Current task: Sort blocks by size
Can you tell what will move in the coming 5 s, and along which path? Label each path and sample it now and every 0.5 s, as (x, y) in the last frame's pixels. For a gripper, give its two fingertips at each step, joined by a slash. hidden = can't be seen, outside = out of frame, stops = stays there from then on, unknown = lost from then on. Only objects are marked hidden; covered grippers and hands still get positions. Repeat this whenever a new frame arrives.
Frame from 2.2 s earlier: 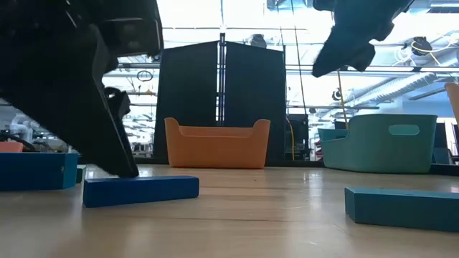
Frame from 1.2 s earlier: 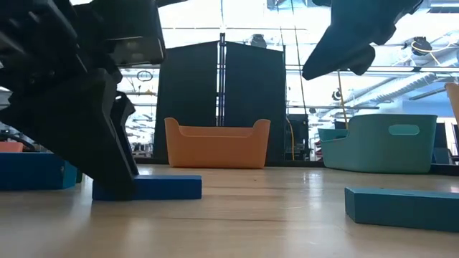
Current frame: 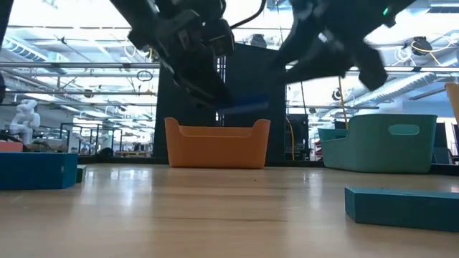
dark blue long block: (242, 106) (246, 90) (260, 83) (281, 83) (313, 82) (346, 97) (370, 113) hidden hidden hidden hidden
robot's left gripper: (231, 110)/(229, 104) (240, 94)/(237, 87) (240, 93)/(237, 84) (226, 93)/(222, 81) (232, 77)/(225, 68) (254, 103)/(246, 96) (268, 124)/(261, 120) (281, 134)/(273, 133) (282, 133)/(272, 135) (290, 122)/(278, 124) (308, 114)/(301, 117)
robot's right gripper: (277, 83)/(271, 70) (262, 97)/(257, 84) (255, 86)/(254, 83) (270, 91)/(269, 88) (315, 84)/(316, 82) (353, 96)/(355, 95) (374, 110)/(376, 110) (376, 126)/(378, 125) (364, 131)/(369, 130) (371, 115)/(375, 115) (371, 84)/(373, 86)

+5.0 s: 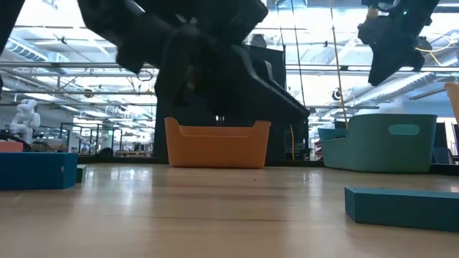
teal long block: (410, 209) (410, 209) (410, 209) (410, 209) (413, 209) (416, 208) (363, 175) (291, 104) (268, 84) (263, 78) (265, 77)
robot's left gripper: (308, 114)/(301, 117) (325, 79)/(326, 66) (372, 143)/(393, 147) (365, 171)/(392, 186) (373, 195)/(406, 219) (377, 210)/(390, 222) (336, 179)/(341, 180) (281, 103)/(282, 98) (256, 87)/(256, 78) (259, 81)/(260, 71) (259, 82)/(259, 71)
robot's right gripper: (371, 84)/(373, 86) (339, 52)/(340, 55) (329, 47)/(329, 51) (325, 48)/(325, 51) (321, 44)/(321, 48) (321, 46)/(321, 49) (323, 63)/(322, 66) (321, 57)/(319, 57) (298, 57)/(289, 50) (287, 83)/(281, 69) (280, 79)/(279, 76)

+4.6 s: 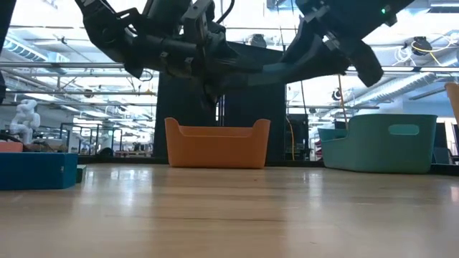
teal long block: (264, 77) (265, 77) (265, 74) (303, 90) (342, 106) (373, 119) hidden hidden hidden hidden hidden
robot's left gripper: (259, 81)/(260, 70) (259, 81)/(259, 71) (260, 77)/(259, 59) (259, 77)/(257, 54) (261, 74)/(259, 51) (256, 84)/(258, 67) (254, 88)/(256, 72) (251, 94)/(256, 79) (255, 85)/(261, 69) (249, 74)/(252, 54) (157, 92)/(154, 73)
robot's right gripper: (284, 81)/(279, 70) (279, 78)/(278, 76) (282, 76)/(282, 74) (337, 77)/(338, 76) (381, 100)/(382, 99) (372, 120)/(374, 119) (371, 129)/(379, 125) (339, 91)/(352, 93) (331, 97)/(343, 99) (306, 121)/(314, 122) (276, 109)/(285, 112)

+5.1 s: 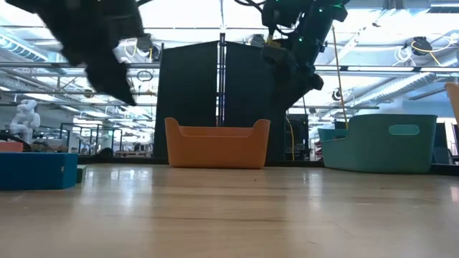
green long block: (63, 174) (63, 174) (64, 173) (86, 169) (141, 161) (197, 128) (228, 98) (239, 97) (249, 101) (284, 91) (316, 91)
robot's left gripper: (136, 103)/(130, 86) (93, 123)/(60, 117) (87, 168)/(45, 176) (90, 175)/(53, 183) (127, 165)/(121, 167) (189, 133)/(187, 133) (218, 100)/(217, 99) (220, 97)/(220, 97) (220, 97)/(220, 96) (202, 99)/(202, 97) (189, 106)/(189, 105)
robot's right gripper: (274, 107)/(283, 110) (275, 100)/(282, 103) (277, 100)/(283, 103) (277, 100)/(283, 103) (294, 122)/(298, 122) (261, 97)/(263, 100) (241, 95)/(241, 97) (233, 91)/(234, 92) (255, 100)/(256, 100) (290, 90)/(291, 89) (321, 92)/(322, 91)

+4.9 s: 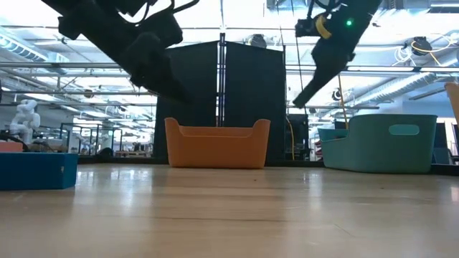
green long block: (309, 92) (341, 87) hidden hidden hidden hidden hidden hidden hidden hidden hidden
robot's left gripper: (192, 104)/(192, 103) (173, 121)/(172, 122) (169, 128)/(169, 130) (154, 138)/(154, 139) (154, 137)/(154, 138) (153, 139)/(153, 139) (143, 143)/(142, 141) (82, 144)/(81, 144) (42, 151)/(36, 153) (33, 170)/(18, 179) (41, 176)/(36, 178)
robot's right gripper: (312, 92)/(313, 91) (343, 88)/(345, 87) (353, 103)/(354, 102) (358, 135)/(361, 134) (351, 134)/(357, 133) (331, 98)/(338, 97) (309, 76)/(315, 77) (293, 74)/(299, 75) (292, 76)/(297, 77) (291, 75)/(296, 76) (284, 69)/(288, 72)

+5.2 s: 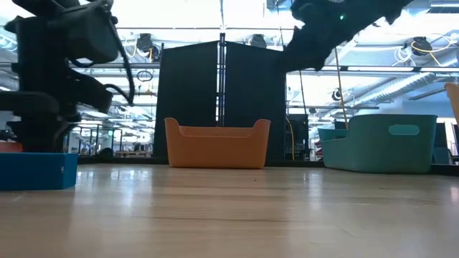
red long block: hidden (147, 131) (168, 123) (177, 130) (183, 135) (187, 140) (204, 141) (231, 126) (266, 107) (317, 102) (349, 110)
robot's left gripper: (57, 172)/(53, 174) (152, 136)/(150, 131) (176, 127)/(173, 118) (189, 138)/(185, 126) (193, 139)/(189, 127) (197, 139)/(193, 123) (189, 133)/(185, 120) (166, 120)/(162, 111) (153, 120)/(148, 113) (153, 121)/(149, 114) (157, 120)/(153, 114)
robot's right gripper: (273, 68)/(275, 72) (237, 83)/(235, 82) (220, 96)/(215, 88) (200, 132)/(194, 122) (196, 133)/(193, 128) (198, 136)/(196, 133) (213, 141)/(212, 139) (240, 128)/(239, 126) (269, 105)/(269, 104) (319, 96)/(320, 94) (360, 113)/(362, 112)

